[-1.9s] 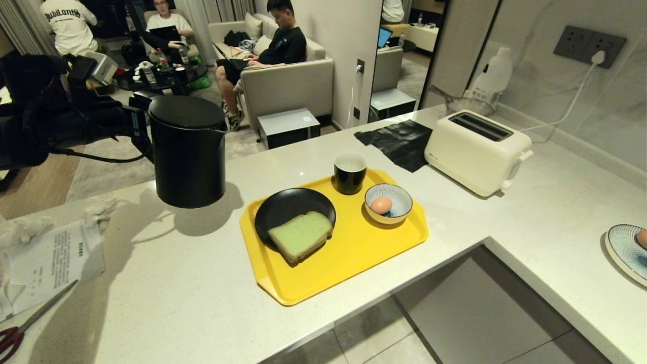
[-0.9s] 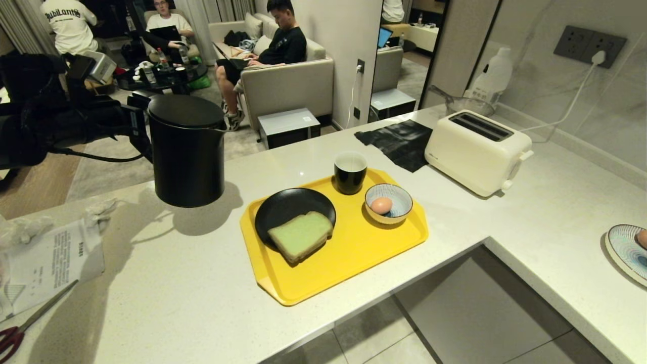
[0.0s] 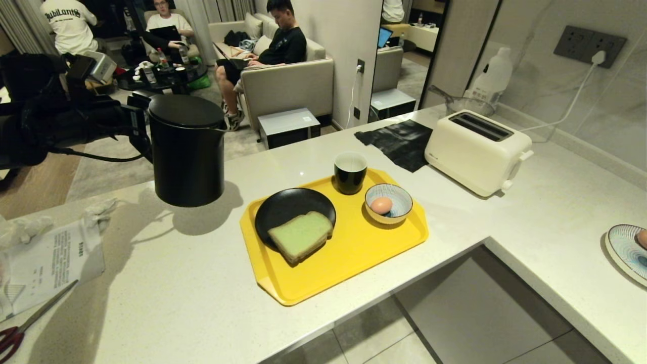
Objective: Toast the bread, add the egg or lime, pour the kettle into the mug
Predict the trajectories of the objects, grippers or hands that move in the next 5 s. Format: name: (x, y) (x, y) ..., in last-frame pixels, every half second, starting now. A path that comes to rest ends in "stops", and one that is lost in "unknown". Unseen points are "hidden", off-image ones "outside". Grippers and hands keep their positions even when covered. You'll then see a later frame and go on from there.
black kettle: (185, 150) (186, 150) (186, 150) (187, 151) (188, 152) (189, 153) (192, 152) (194, 150) (196, 136) (210, 141) (218, 131)
robot's left gripper: (146, 108) (146, 108) (145, 108) (147, 108) (150, 108) (153, 108) (154, 108) (154, 107) (157, 90) (182, 97) (187, 83)

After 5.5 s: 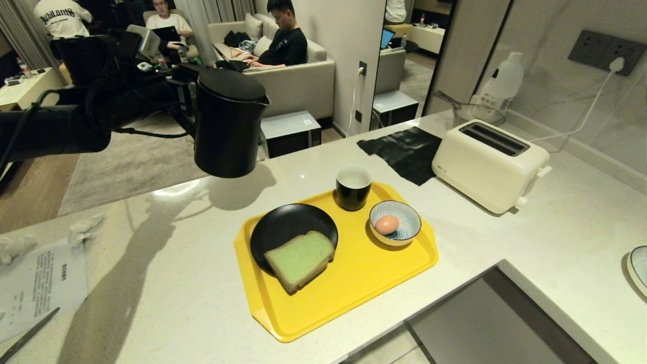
black kettle: (225, 121) (244, 134) (255, 139) (265, 143) (277, 147) (284, 149) (286, 153) (289, 155) (291, 157) stops
robot's left gripper: (186, 77) (212, 87) (226, 96) (236, 98) (249, 103) (258, 103) (262, 106) (272, 107) stops

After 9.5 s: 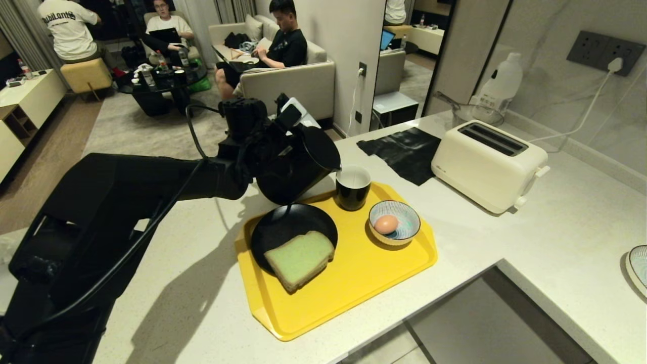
black kettle: (295, 162) (296, 162) (297, 162) (298, 163) (298, 163) (297, 162) (295, 160) (291, 151) (286, 133) (248, 102) (198, 103)
robot's left gripper: (277, 121) (279, 121) (280, 123) (282, 124) (282, 126) (282, 124) (279, 119) (271, 105) (258, 86) (202, 55) (122, 47)

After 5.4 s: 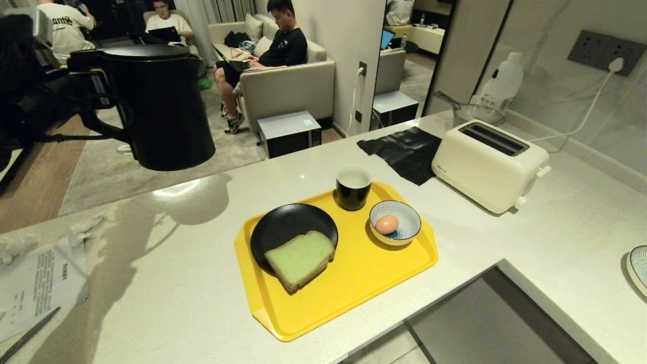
black kettle: (158, 105) (163, 148) (170, 185) (170, 202) (166, 209) (166, 209) (167, 209) (167, 209) (168, 208) (170, 209) (174, 210)
robot's left gripper: (90, 77) (93, 125) (115, 161) (115, 177) (111, 187) (113, 192) (113, 194) (114, 194) (115, 194) stops

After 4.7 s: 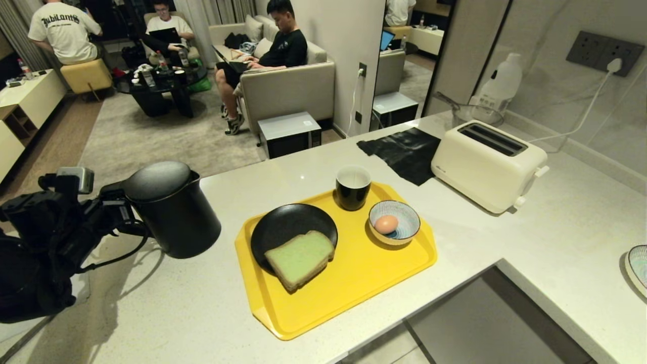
robot's left gripper: (120, 195) (122, 201) (121, 206) (120, 213) (122, 222) (115, 218) (94, 210) (51, 179) outside outside outside

